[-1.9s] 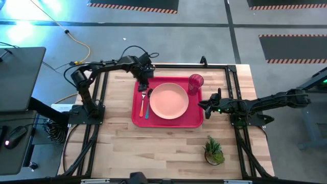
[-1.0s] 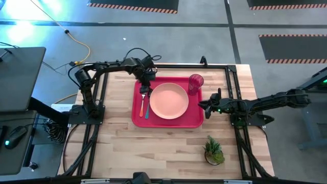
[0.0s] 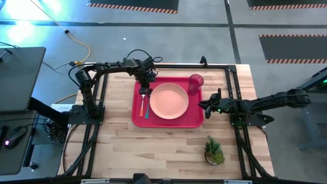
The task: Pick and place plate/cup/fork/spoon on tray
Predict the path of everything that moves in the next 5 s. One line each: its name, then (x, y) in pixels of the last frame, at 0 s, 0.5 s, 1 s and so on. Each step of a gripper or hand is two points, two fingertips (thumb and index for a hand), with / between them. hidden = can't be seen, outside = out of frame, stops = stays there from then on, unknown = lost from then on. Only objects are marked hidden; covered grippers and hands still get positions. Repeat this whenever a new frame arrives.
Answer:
robot's left gripper: (149, 86)/(149, 89) (148, 89)/(148, 92) (146, 88)/(146, 91) (146, 86)/(146, 89) (148, 83)/(148, 86) (148, 84)/(148, 87) (142, 91)/(142, 94) (142, 93)/(143, 96) (136, 99)/(136, 102) (131, 102)/(132, 105) (130, 98)/(130, 101)
robot's right gripper: (198, 104)/(199, 102) (198, 104)/(199, 102) (198, 104)/(199, 102) (198, 104)/(199, 102) (198, 104)/(199, 102) (198, 104)/(199, 102) (198, 104)/(199, 102) (196, 102)/(197, 100) (194, 94)/(194, 91) (198, 91)/(198, 88) (211, 95)/(211, 92)

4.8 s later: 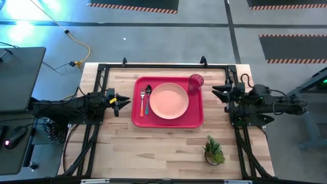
robot's right gripper: (211, 90)/(211, 87) (207, 102)/(207, 99) (204, 106)/(204, 103) stops

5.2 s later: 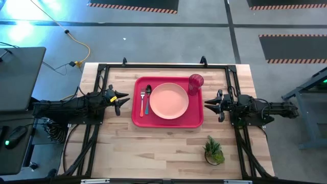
human hand: outside outside outside outside outside outside (1, 93)/(7, 92) (5, 143)/(19, 136) (4, 140)/(15, 129) (2, 141)/(12, 130) (2, 141)/(12, 130)

